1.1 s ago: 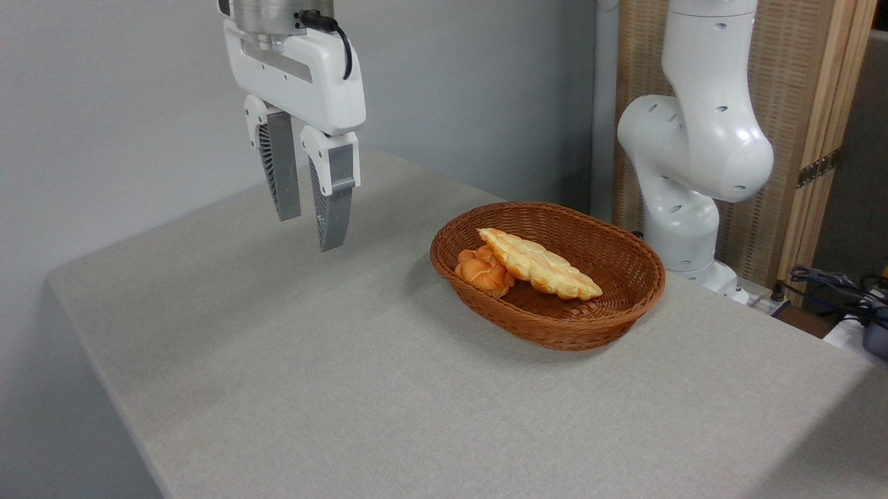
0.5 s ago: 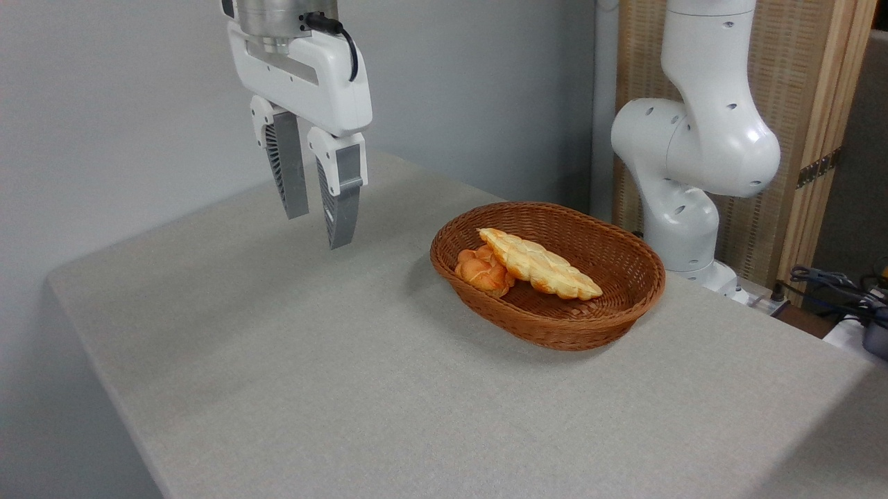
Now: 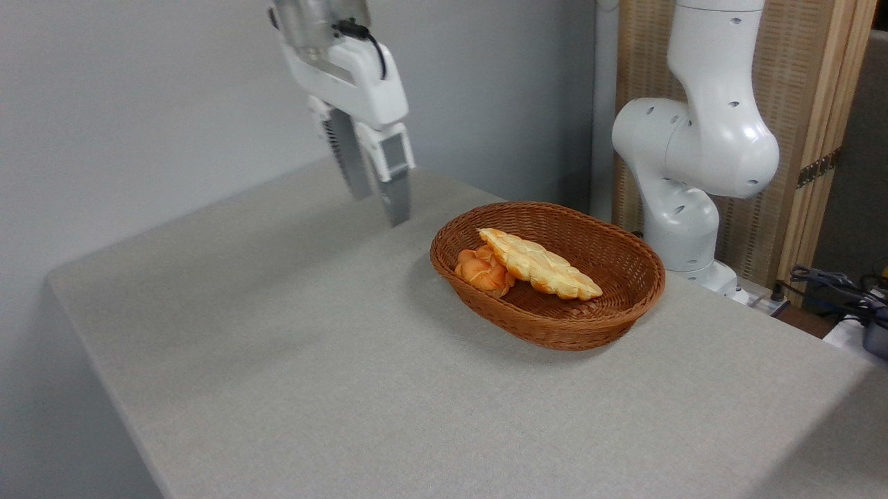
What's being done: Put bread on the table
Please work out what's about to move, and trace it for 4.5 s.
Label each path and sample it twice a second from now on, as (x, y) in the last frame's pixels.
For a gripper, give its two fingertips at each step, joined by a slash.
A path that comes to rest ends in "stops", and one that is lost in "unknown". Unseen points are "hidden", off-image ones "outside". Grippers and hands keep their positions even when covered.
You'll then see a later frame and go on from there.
long pale yellow bread: (540, 266) (540, 266) (543, 267) (544, 268) (545, 268) (526, 258) (478, 267) (419, 293) (368, 316) (351, 321)
robot gripper: (400, 223)/(362, 198) (479, 251)/(456, 221) (506, 268)/(499, 229) (511, 274)/(512, 231) (512, 267)/(513, 239) (491, 245)/(493, 227) (441, 250)/(445, 232) (380, 278)/(387, 261) (329, 303)/(339, 283) (317, 312)/(332, 276)

